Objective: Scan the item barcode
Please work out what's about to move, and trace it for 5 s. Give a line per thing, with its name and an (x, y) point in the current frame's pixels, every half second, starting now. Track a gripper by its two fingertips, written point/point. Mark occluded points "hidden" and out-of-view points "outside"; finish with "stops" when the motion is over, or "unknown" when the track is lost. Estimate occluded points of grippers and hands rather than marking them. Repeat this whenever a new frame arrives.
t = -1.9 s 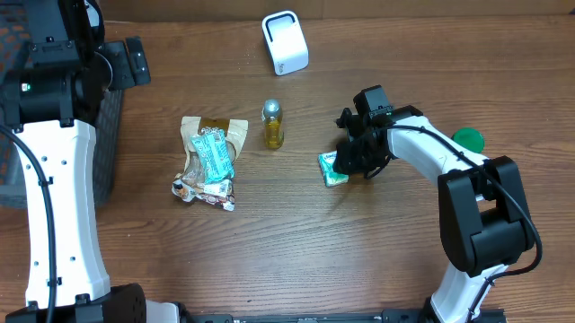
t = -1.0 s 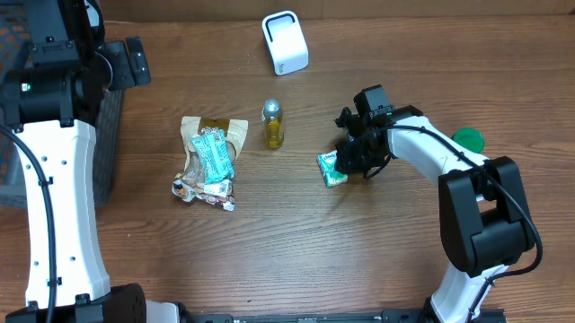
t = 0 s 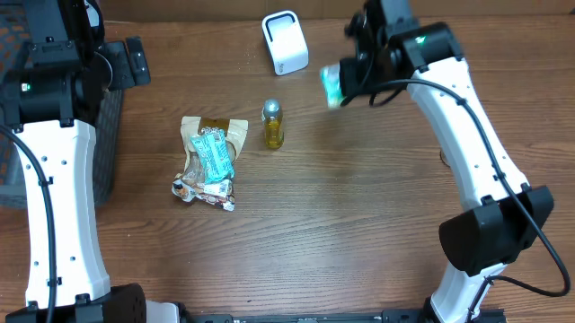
teal tissue pack: (333, 86) (315, 17) hidden hidden hidden hidden (397, 131) (416, 155) stops
robot's right gripper: (345, 85)/(345, 85) (336, 12)/(336, 12) (290, 17)/(290, 17) (291, 25)/(291, 25) (295, 30)/(295, 30) (334, 40)/(334, 40) (404, 125)/(404, 125) (416, 149)/(433, 151) (384, 108)/(418, 110) (290, 95)/(331, 97) (259, 100)/(303, 103)

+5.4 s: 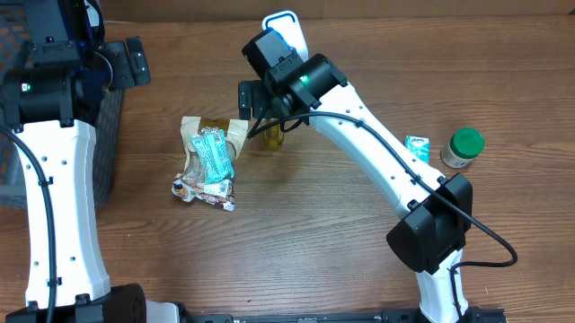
bottle of yellow liquid: (273, 125) (273, 125) (273, 125) (273, 125) (273, 125) (273, 125) (273, 125) (275, 125) (284, 130) (296, 136) (308, 142)
robot's right gripper: (249, 106)/(294, 105) (250, 105)/(295, 104) (250, 105)/(295, 104) (252, 105)/(294, 104) (253, 111)/(291, 110) (257, 117)/(287, 116) (267, 119)/(285, 118) (265, 114)/(286, 114) (276, 118)/(291, 117) (309, 120)/(324, 120) (307, 126)/(321, 126)

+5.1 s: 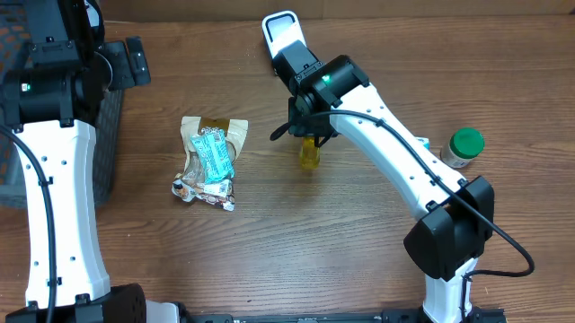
robot's right gripper: (306, 128)/(320, 128) (307, 138)/(321, 138) (306, 137)/(321, 137) (300, 130)/(314, 130) (301, 136)/(321, 136) (294, 136)/(330, 136) (286, 124)/(331, 123) (283, 113)/(328, 113) (291, 122)/(328, 128) (285, 122)/(328, 132) (289, 125)/(326, 133)

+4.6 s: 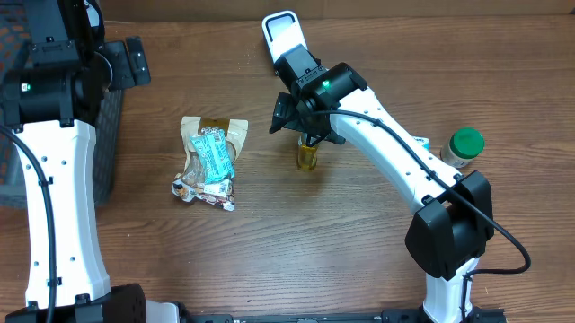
bottle of yellow liquid: (307, 148) (307, 148) (307, 148) (307, 148) (307, 148) (307, 148) (307, 148) (307, 148) (308, 149) (314, 135) (309, 150)
robot's right gripper: (285, 122)/(328, 132) (289, 125)/(326, 133) (290, 125)/(326, 134) (296, 133)/(327, 142) (299, 136)/(326, 144) (297, 136)/(323, 144) (296, 138)/(320, 144) (298, 139)/(319, 144) (301, 141)/(320, 145) (313, 124)/(328, 127) (318, 140)/(330, 140)

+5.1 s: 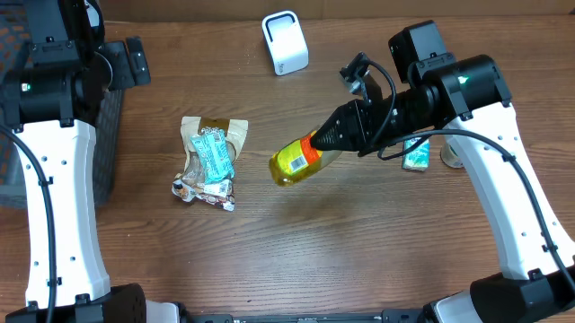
bottle of yellow liquid: (307, 155) (305, 158) (302, 160) (302, 161) (302, 161) (304, 162) (310, 163) (309, 145) (311, 108) (312, 55) (290, 16)
robot's right gripper: (316, 144)/(326, 144) (312, 149)/(320, 147) (312, 150)/(320, 147) (312, 150)/(320, 148) (312, 150)/(320, 148) (313, 151)/(320, 149) (320, 155)/(329, 151) (313, 137)/(323, 130) (318, 112)/(330, 106) (310, 54)/(322, 44) (283, 14)/(290, 1)

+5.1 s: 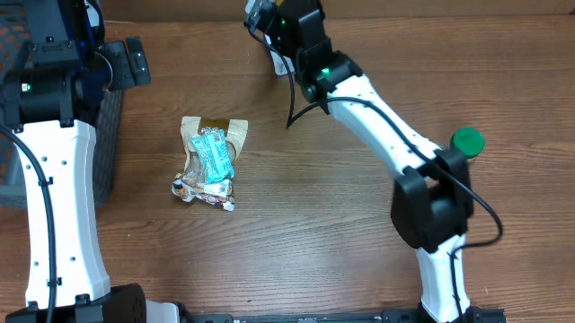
bottle of yellow liquid: (286, 11) (293, 13) (288, 13) (323, 13) (410, 81) (421, 94) (433, 108) (442, 119) stops
robot's right gripper: (284, 15)/(290, 3) (288, 19)/(293, 8) (285, 20)/(291, 9) (320, 28)/(330, 18) (407, 75)/(421, 72) (437, 100)/(450, 101) (440, 106)/(452, 107) (440, 108)/(454, 109) (433, 107)/(463, 109) (435, 67)/(467, 69) (348, 91)/(381, 88)

